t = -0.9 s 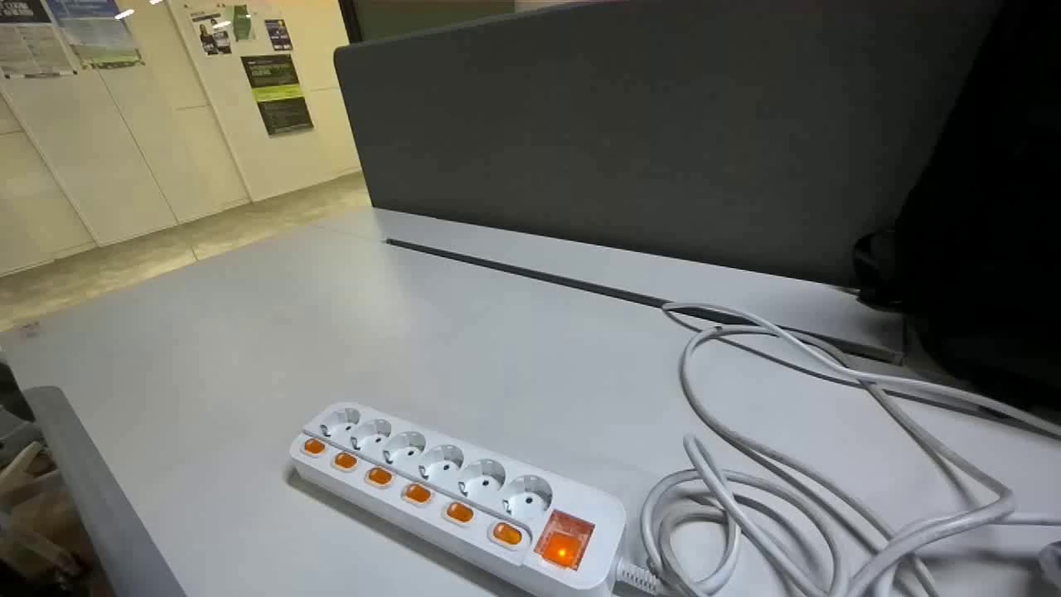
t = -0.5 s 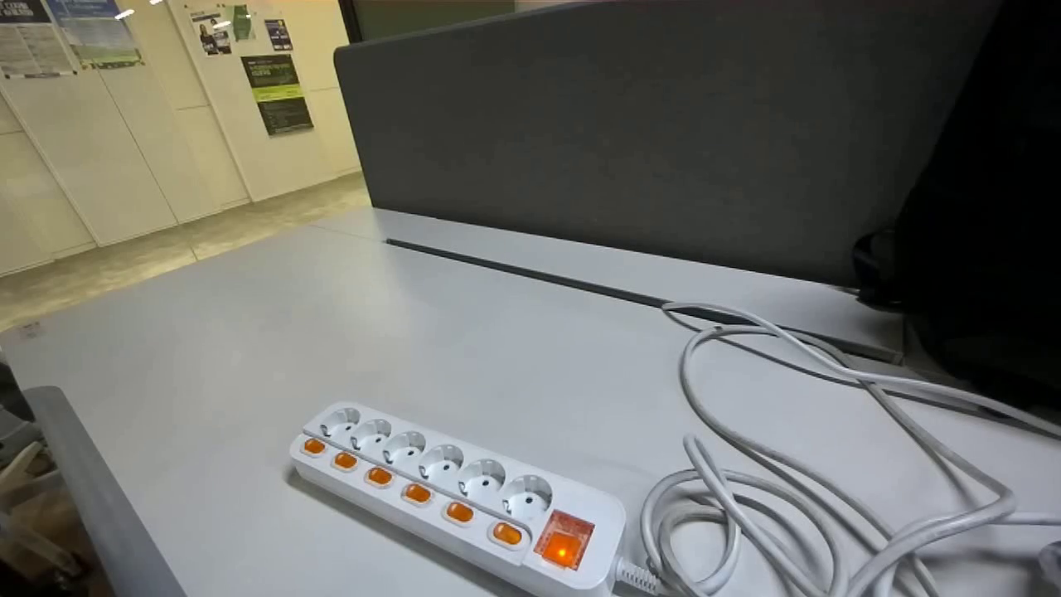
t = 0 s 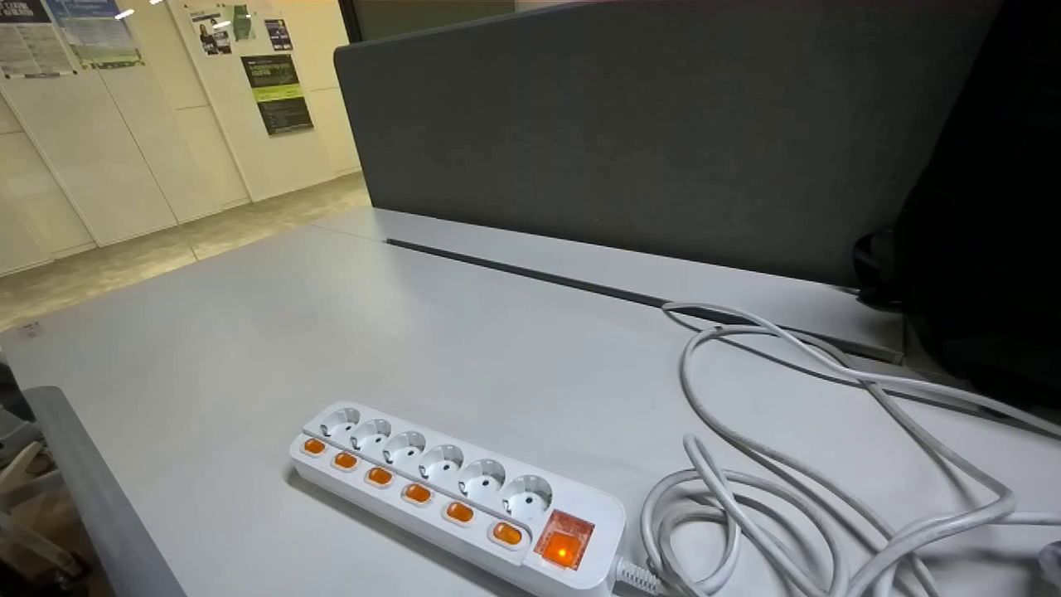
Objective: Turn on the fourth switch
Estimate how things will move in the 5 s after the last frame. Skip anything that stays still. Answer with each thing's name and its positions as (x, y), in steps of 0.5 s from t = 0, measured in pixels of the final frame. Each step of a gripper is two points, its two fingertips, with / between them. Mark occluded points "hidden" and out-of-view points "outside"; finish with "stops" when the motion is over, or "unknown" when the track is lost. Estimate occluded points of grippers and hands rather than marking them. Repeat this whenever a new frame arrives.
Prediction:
black robot gripper: outside outside (260, 247)/(418, 239) (262, 260)/(418, 255) (286, 300)/(431, 310) (335, 376)/(447, 406) (356, 456)/(405, 477) (381, 467)/(400, 474) (399, 480)/(407, 482) (402, 490)/(410, 492) (409, 495)/(418, 496)

